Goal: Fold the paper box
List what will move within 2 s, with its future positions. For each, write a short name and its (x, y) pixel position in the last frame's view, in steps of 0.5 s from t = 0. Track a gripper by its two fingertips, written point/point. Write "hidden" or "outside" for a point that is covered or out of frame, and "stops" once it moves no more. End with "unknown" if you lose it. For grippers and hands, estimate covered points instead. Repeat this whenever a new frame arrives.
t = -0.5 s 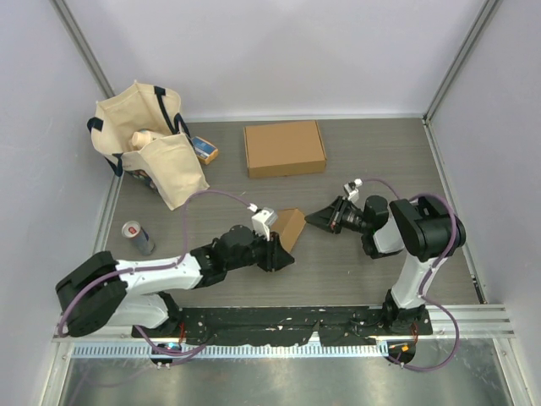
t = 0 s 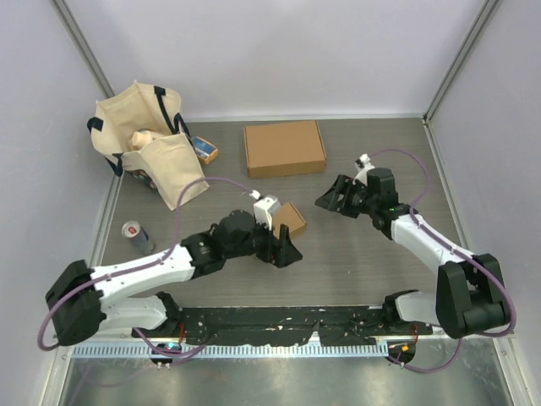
small brown cardboard box: (283, 223) (275, 229) (279, 223) (279, 174) (283, 144)
robot's left gripper: (284, 245)/(301, 254) (231, 252)/(254, 240) (250, 236)/(263, 227) (252, 177)/(266, 169) (258, 143)/(270, 135)
robot's right gripper: (316, 203)/(330, 208) (297, 211)/(311, 212) (295, 213)/(302, 214) (298, 169)/(305, 171) (301, 140)/(308, 143)

